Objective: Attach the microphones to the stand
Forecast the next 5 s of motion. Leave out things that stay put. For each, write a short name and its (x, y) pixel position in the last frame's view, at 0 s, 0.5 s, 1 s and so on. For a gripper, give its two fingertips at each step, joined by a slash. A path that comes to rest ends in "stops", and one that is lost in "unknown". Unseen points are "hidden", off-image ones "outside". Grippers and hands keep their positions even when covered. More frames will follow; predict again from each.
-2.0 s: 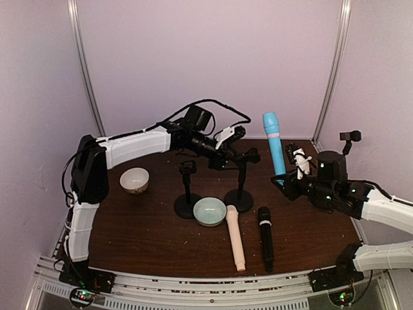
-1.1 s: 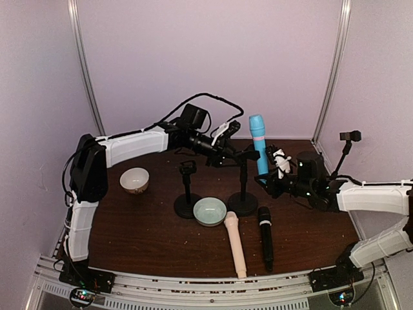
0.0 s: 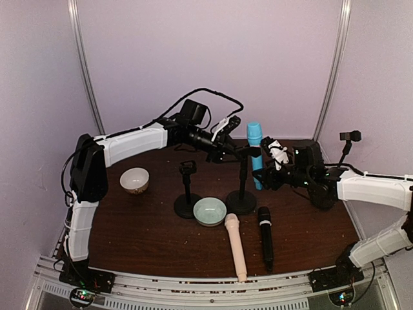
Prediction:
blue microphone: (256, 154) (255, 162) (254, 163) (254, 164) (253, 164) (251, 162) (249, 161) (251, 158) (248, 150) stops
robot's right gripper: (254, 173)/(266, 163) (254, 173)/(265, 166) (249, 172)/(260, 164) (251, 177)/(266, 169) (253, 187)/(267, 179) (248, 185)/(260, 177) (244, 183)/(254, 176) (248, 178)/(254, 174) (247, 173)/(252, 168) stops

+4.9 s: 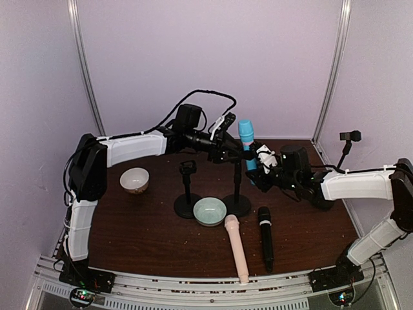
blue microphone: (248, 150) (253, 148) (255, 148) (255, 148) (253, 147) (248, 132) stops
black microphone stand: (237, 187) (243, 186) (244, 186) (244, 186) (243, 186) (239, 168) (238, 164) stops
robot's left gripper: (242, 149)/(242, 158) (247, 139)/(250, 149) (243, 131)/(250, 140) (203, 130)/(215, 143) (199, 143)/(211, 154) (199, 142)/(210, 153) (199, 144)/(210, 154) (197, 143)/(211, 155) (183, 133)/(203, 147) (177, 136)/(199, 149) (171, 134)/(194, 148)
robot's right gripper: (247, 173)/(254, 167) (249, 171)/(262, 161) (258, 170)/(275, 160) (254, 148)/(272, 138) (245, 141)/(255, 134) (239, 126)/(250, 120) (236, 118)/(247, 113) (238, 115)/(264, 109) (259, 153)/(282, 148) (228, 236)/(246, 224) (227, 252)/(244, 242)

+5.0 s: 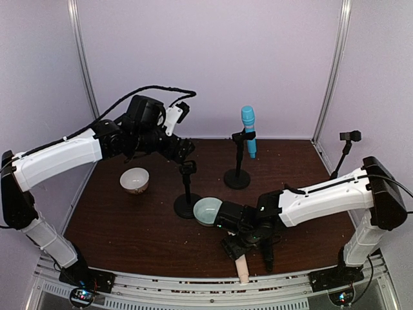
black microphone: (266, 238) (266, 238) (268, 238) (268, 226) (268, 202) (249, 185) (230, 186) (227, 186) (226, 186) (234, 177) (235, 175)
robot's left gripper: (171, 134)/(194, 148) (172, 134)/(194, 148) (176, 135)/(198, 151) (180, 136)/(201, 154) (181, 135)/(202, 153) (226, 153)/(235, 181) (238, 163)/(243, 176) (238, 171)/(242, 183) (234, 165)/(240, 175) (231, 168)/(239, 186) (239, 177)/(241, 186)
robot's right gripper: (227, 252)/(244, 242) (236, 248)/(258, 235) (264, 245)/(282, 237) (262, 244)/(270, 240) (264, 208)/(271, 206) (244, 204)/(246, 198) (225, 205)/(227, 197) (224, 208)/(229, 194) (223, 215)/(229, 204) (231, 209)/(234, 202) (227, 210)/(229, 203)

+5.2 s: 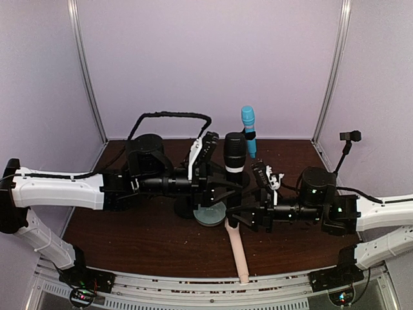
black microphone: (234, 177) (219, 185) (215, 192) (219, 197) (220, 198) (223, 197) (223, 201) (224, 207) (226, 207) (225, 205) (244, 191)
robot's left gripper: (238, 178)/(241, 188) (216, 191)/(220, 201) (207, 197)/(210, 208) (211, 200)/(213, 212) (213, 200)/(216, 217) (216, 202)/(220, 220) (217, 208)/(218, 220) (216, 214)/(217, 225) (220, 214)/(221, 226) (221, 210)/(222, 227) (186, 172)/(203, 196)
robot's right gripper: (227, 213)/(230, 202) (257, 185)/(274, 165) (235, 197)/(247, 178) (224, 207)/(232, 190) (223, 200)/(228, 190) (235, 198)/(238, 187) (234, 206)/(237, 191) (232, 218)/(235, 199) (229, 218)/(232, 199) (231, 214)/(234, 202) (251, 192)/(257, 180)

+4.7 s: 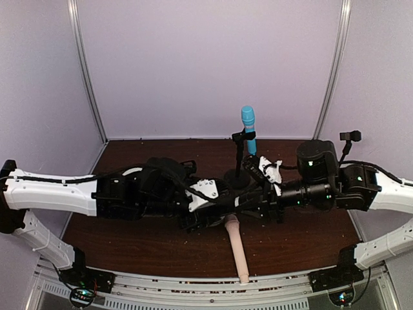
black microphone: (225, 205) (260, 179) (264, 179) (267, 178) (262, 179) (255, 178) (242, 176) (221, 181) (209, 191) (215, 187) (220, 182)
black microphone stand: (188, 192) (188, 192) (188, 192) (188, 192) (187, 192) (184, 196) (177, 207) (172, 219) stops
robot's left gripper: (211, 192)/(219, 218) (171, 172)/(190, 190) (177, 174)/(195, 185) (180, 173)/(194, 179) (185, 173)/(195, 177) (186, 172)/(191, 175) (177, 186)/(182, 190) (173, 198)/(177, 203) stops
robot's right gripper: (236, 210)/(239, 197) (267, 183)/(275, 173) (274, 181)/(283, 173) (274, 179)/(283, 172) (269, 182)/(278, 174) (260, 182)/(269, 173) (246, 179)/(254, 169) (230, 182)/(235, 171) (220, 190)/(225, 179) (216, 195)/(221, 183) (232, 179)/(239, 167)

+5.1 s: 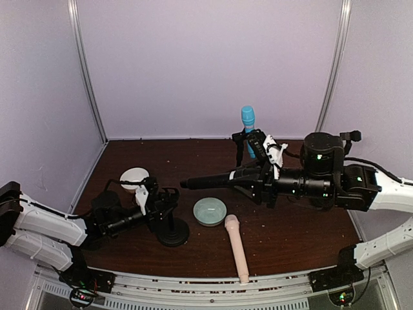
black microphone: (221, 180) (214, 189) (204, 194) (190, 187) (184, 187) (184, 189) (182, 188) (180, 184) (179, 182) (175, 182) (172, 182)
robot's left gripper: (172, 198)/(176, 203) (172, 198)/(176, 203) (172, 198)/(176, 203) (172, 197)/(176, 202) (167, 193)/(172, 198) (164, 195)/(168, 198) (169, 196)/(174, 200) (170, 196)/(175, 199) stops
robot's right gripper: (229, 183)/(236, 171) (223, 191)/(229, 179) (213, 198)/(219, 186) (198, 191)/(205, 179) (190, 189)/(199, 181) (189, 192)/(199, 184) (190, 195)/(199, 183) (184, 187)/(193, 177) (181, 187)/(191, 176) (177, 186)/(187, 176) (174, 188)/(183, 179)

